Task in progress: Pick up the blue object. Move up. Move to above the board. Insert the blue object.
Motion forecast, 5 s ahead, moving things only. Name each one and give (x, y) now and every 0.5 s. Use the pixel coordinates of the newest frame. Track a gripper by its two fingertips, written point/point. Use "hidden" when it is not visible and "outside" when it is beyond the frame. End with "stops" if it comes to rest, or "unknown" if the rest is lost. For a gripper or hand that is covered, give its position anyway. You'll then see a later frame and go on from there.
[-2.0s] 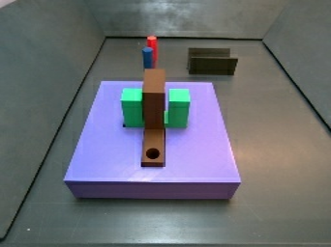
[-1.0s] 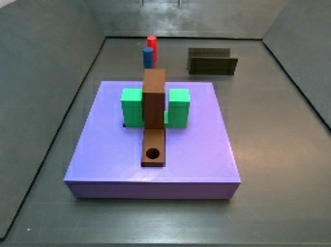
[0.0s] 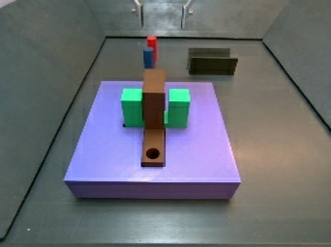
gripper: (182, 27)/(142, 26) (179, 37)/(141, 35) (175, 44)/(135, 42) (171, 52)/(133, 49) (170, 58)/(133, 55) (168, 63)/(131, 60) (166, 64)/(130, 61) (158, 62)/(141, 61) (158, 58)/(142, 57) (157, 58)/(142, 57) (157, 39)/(140, 38)

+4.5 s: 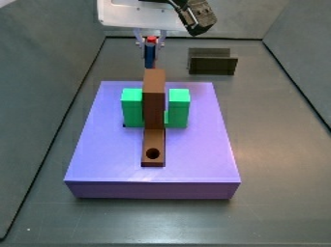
blue peg: (149, 59) hidden hidden hidden hidden (152, 7) (151, 39) (151, 79) (150, 110) (147, 125) (147, 124)
gripper: (157, 58)/(142, 57) (157, 39)/(140, 38) outside outside outside outside (183, 34)/(147, 31) (180, 77)/(147, 71) (163, 105)/(132, 99) (163, 121)/(131, 115) (163, 121)/(132, 115)

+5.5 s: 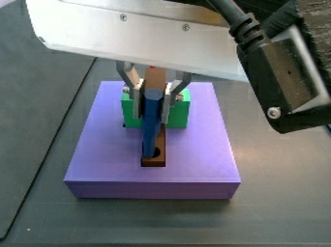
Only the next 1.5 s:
blue peg: (152, 121) (160, 119) (154, 120) (155, 133)
gripper: (167, 117)/(135, 112) (177, 113)/(145, 108) (167, 117)/(136, 111) (173, 131)/(145, 126)

